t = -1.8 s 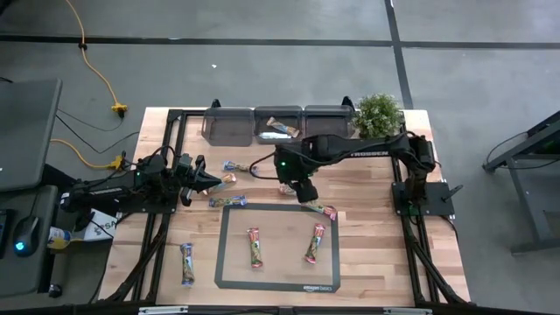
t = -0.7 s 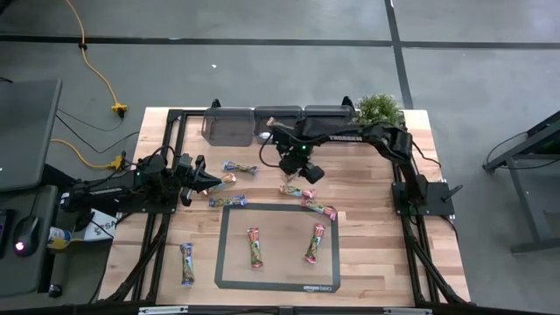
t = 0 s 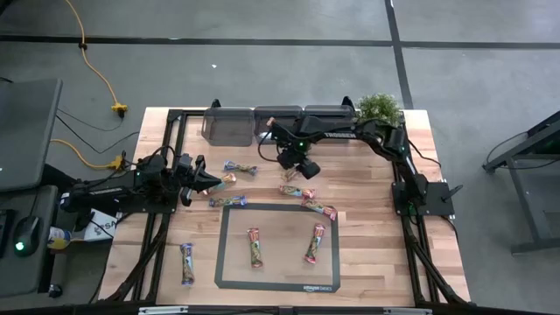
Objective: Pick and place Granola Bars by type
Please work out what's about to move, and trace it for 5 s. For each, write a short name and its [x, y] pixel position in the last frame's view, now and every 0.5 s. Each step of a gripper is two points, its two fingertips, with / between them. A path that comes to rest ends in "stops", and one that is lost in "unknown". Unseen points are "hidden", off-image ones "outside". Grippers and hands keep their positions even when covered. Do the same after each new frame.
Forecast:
orange granola bar: [292, 174] [292, 174] [292, 174] [292, 174] [292, 175] [292, 176] [292, 177] [276, 175] [255, 173] [233, 157] [231, 135]
robot's right gripper: [297, 171]/[291, 164] [297, 171]/[291, 164] [296, 174]/[291, 167] [296, 180]/[291, 172] [296, 179]/[292, 175] [295, 179]/[292, 175] [295, 180]/[293, 177] [283, 185]/[281, 181] [252, 181]/[250, 176] [229, 161]/[227, 156] [227, 146]/[226, 141]

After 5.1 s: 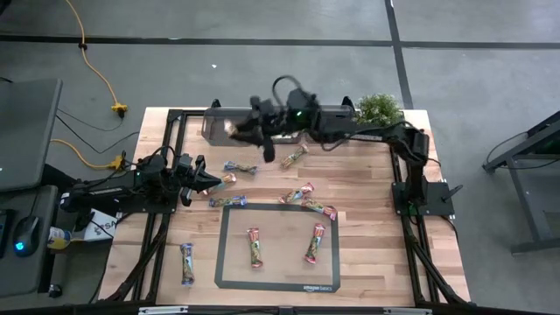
orange granola bar: [232, 130] [256, 80] [264, 78] [268, 88] [273, 108] [278, 118] [278, 121] [275, 125] stops
robot's right gripper: [231, 135]/[230, 130] [255, 81]/[257, 76] [272, 59]/[275, 55] [269, 83]/[271, 80] [273, 116]/[275, 112] [284, 123]/[285, 119] [283, 124]/[284, 121] [283, 126]/[284, 119] [271, 145]/[271, 138] [293, 170]/[290, 163] [292, 167]/[287, 160]

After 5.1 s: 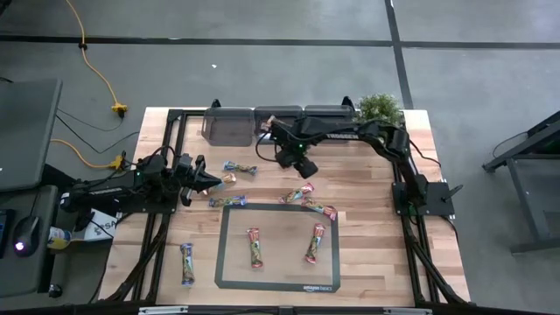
orange granola bar: hidden [294, 157] [294, 157] [294, 157] [292, 159] [286, 160] [278, 158] [266, 144] [258, 117] [250, 89] [258, 83]
robot's right gripper: [294, 167]/[289, 159] [301, 160]/[296, 151] [300, 163]/[294, 153] [298, 164]/[293, 155] [295, 166]/[293, 161] [291, 174]/[291, 172] [281, 173]/[280, 171] [264, 151]/[263, 149] [249, 128]/[249, 126] [248, 91]/[249, 89] [257, 86]/[258, 85]

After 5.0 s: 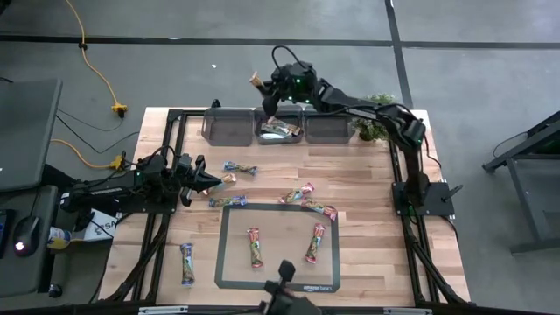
orange granola bar: [258, 83] [273, 96] [282, 113] [283, 119] [279, 125] stops
robot's right gripper: [257, 86]/[258, 85] [275, 99]/[276, 98] [285, 118]/[285, 117] [286, 121]/[287, 119] [279, 119]/[281, 114] [266, 124]/[268, 118] [267, 127]/[267, 121] [293, 135]/[294, 127] [319, 156]/[322, 148] [325, 189]/[328, 181] [321, 203]/[325, 195]

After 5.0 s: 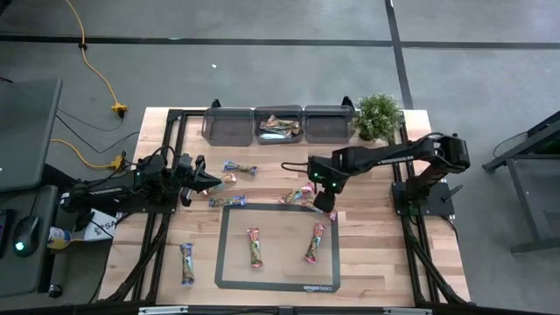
pink granola bar: [319, 208] [319, 208] [319, 208] [319, 208] [319, 208] [319, 208] [319, 208] [315, 207] [299, 203] [282, 166] [286, 125]
robot's right gripper: [321, 203]/[325, 195] [320, 210]/[324, 197] [316, 215]/[321, 203] [313, 213]/[319, 202] [312, 213]/[318, 203] [314, 214]/[318, 205] [314, 214]/[316, 209] [312, 214]/[313, 211] [298, 210]/[299, 208] [275, 172]/[276, 170] [280, 112]/[282, 109]

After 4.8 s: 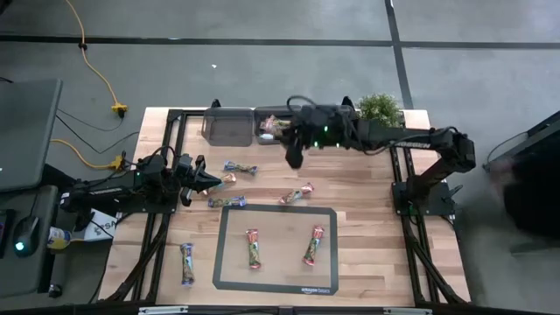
pink granola bar: [278, 128] [296, 121] [315, 115] [324, 116] [327, 121] [327, 123] [324, 128] stops
robot's right gripper: [274, 137]/[275, 134] [304, 87]/[306, 85] [316, 106]/[318, 104] [323, 120]/[323, 118] [325, 124]/[325, 121] [325, 124]/[325, 122] [326, 125]/[327, 118] [296, 115]/[297, 107] [283, 148]/[278, 140] [300, 180]/[294, 171] [309, 190]/[304, 181]

